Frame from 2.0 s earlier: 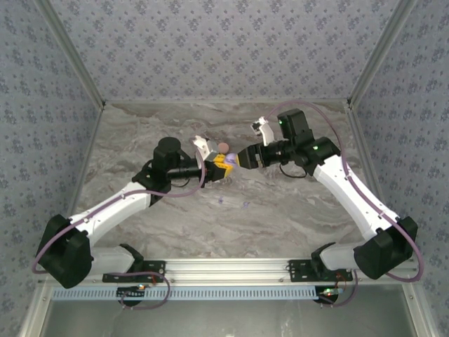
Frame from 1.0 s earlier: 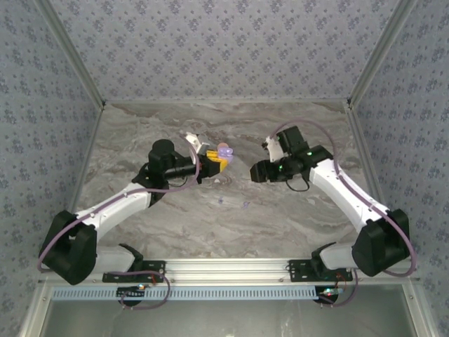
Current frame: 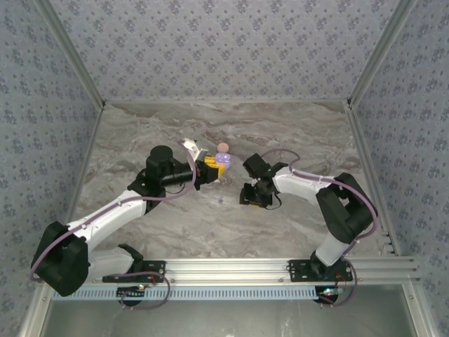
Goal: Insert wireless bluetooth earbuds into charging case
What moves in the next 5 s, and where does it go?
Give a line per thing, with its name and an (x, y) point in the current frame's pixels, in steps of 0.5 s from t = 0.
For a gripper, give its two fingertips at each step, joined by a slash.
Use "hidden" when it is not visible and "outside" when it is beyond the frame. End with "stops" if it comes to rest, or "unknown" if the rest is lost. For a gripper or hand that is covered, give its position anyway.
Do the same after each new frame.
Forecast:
robot's right gripper: (243, 202)/(253, 204) (246, 204)/(251, 205) (242, 191)/(246, 190) (237, 188)/(246, 185) (237, 190)/(248, 190) (238, 189)/(246, 189) (239, 190)/(247, 189) (244, 191)/(251, 190) (240, 185)/(249, 184) stops

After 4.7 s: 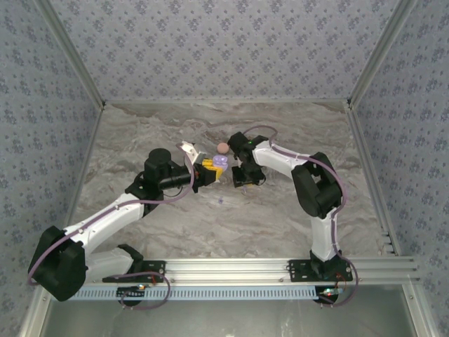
robot's left gripper: (219, 164)/(221, 167) (219, 164)/(221, 167) (219, 164)/(221, 167) (219, 164)/(221, 167) (219, 164)/(221, 167) (219, 164)/(221, 167) (218, 165)/(220, 168) (218, 164)/(220, 168) (219, 165)/(221, 168) (216, 169)/(218, 172) (218, 173)/(221, 175)
robot's right gripper: (239, 185)/(247, 184) (238, 185)/(246, 183) (238, 187)/(246, 185) (239, 187)/(246, 185) (240, 186)/(245, 185) (241, 188)/(246, 185) (238, 188)/(247, 186) (240, 187)/(247, 186) (243, 187)/(248, 186) (246, 181)/(250, 181) (244, 168)/(249, 168)

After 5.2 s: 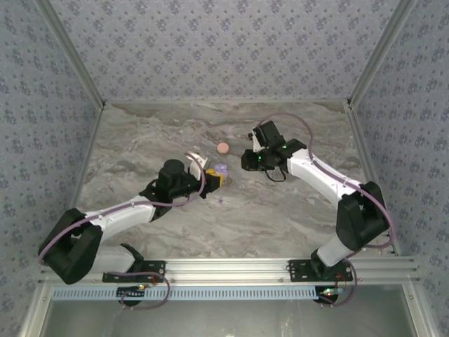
purple charging case: (220, 171) (222, 170) (224, 168) (226, 165) (227, 163) stops
robot's left gripper: (220, 172)/(222, 175) (222, 169)/(224, 172) (224, 169)/(226, 171) (226, 165)/(229, 167) (228, 162)/(230, 164) stops
robot's right gripper: (244, 163)/(248, 163) (240, 156)/(245, 156) (233, 150)/(237, 150) (229, 150)/(233, 149) (228, 150)/(232, 149) (227, 150)/(231, 150) (227, 151)/(231, 150) (227, 151)/(231, 150) (226, 151)/(231, 150) (226, 154)/(232, 153) (227, 157)/(237, 154)

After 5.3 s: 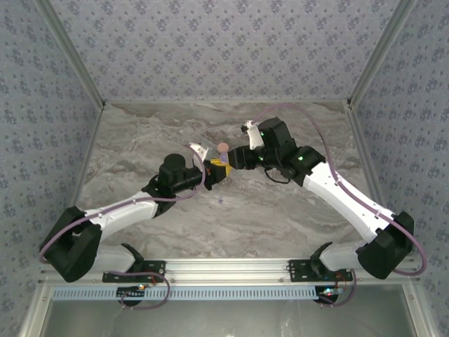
purple charging case: (226, 161) (226, 161) (226, 161) (225, 161) (226, 161) (225, 160) (217, 160) (207, 162) (201, 165) stops
small purple earbud: hidden hidden hidden (228, 160) (229, 160) (228, 160) (220, 160) (211, 162) (205, 164) stops
robot's left gripper: (226, 162)/(229, 164) (227, 162)/(229, 164) (226, 162)/(229, 164) (225, 162)/(228, 164) (225, 162)/(228, 164) (226, 162)/(228, 164) (216, 160)/(219, 162) (205, 164)/(208, 166) (200, 167)/(203, 169) stops
robot's right gripper: (228, 156)/(238, 153) (230, 158)/(238, 155) (230, 159)/(238, 157) (232, 160)/(240, 158) (236, 159)/(244, 157) (237, 161)/(247, 158) (238, 171)/(247, 169) (223, 196)/(231, 195) (215, 200)/(223, 199) (215, 201)/(222, 200) (221, 200)/(226, 199)

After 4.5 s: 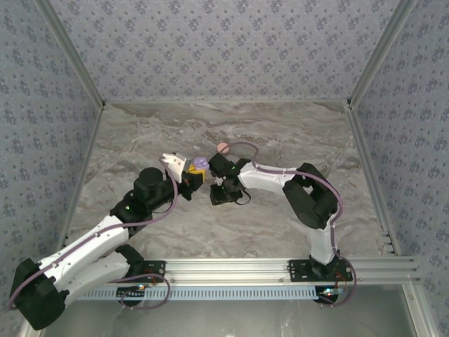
robot's right gripper: (215, 201)/(223, 200) (222, 199)/(227, 198) (230, 194)/(239, 192) (233, 189)/(241, 188) (231, 185)/(233, 184) (232, 187)/(234, 186) (237, 190)/(240, 189) (234, 194)/(237, 193) (233, 198)/(237, 196) (227, 198)/(237, 194) (224, 199)/(234, 195)

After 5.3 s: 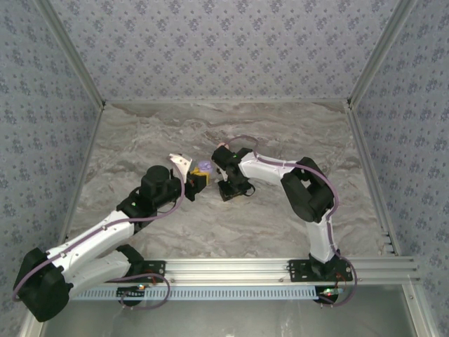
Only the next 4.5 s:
purple charging case: (204, 168) (204, 168) (204, 168) (204, 168) (204, 168) (208, 170) (213, 172) stops
small purple earbud: (208, 168) (208, 168) (208, 168) (208, 168) (208, 168) (212, 169) (217, 172) stops
robot's left gripper: (203, 170)/(206, 172) (203, 170)/(206, 172) (203, 170)/(206, 172) (203, 170)/(206, 172) (203, 170)/(206, 172) (203, 170)/(207, 172) (211, 173)/(214, 175) stops
robot's right gripper: (227, 198)/(234, 195) (229, 197)/(235, 194) (228, 197)/(235, 194) (228, 197)/(235, 194) (230, 196)/(235, 195) (237, 192)/(241, 192) (247, 189)/(251, 189) (248, 184)/(252, 185) (252, 186)/(260, 188) (249, 182)/(260, 180)

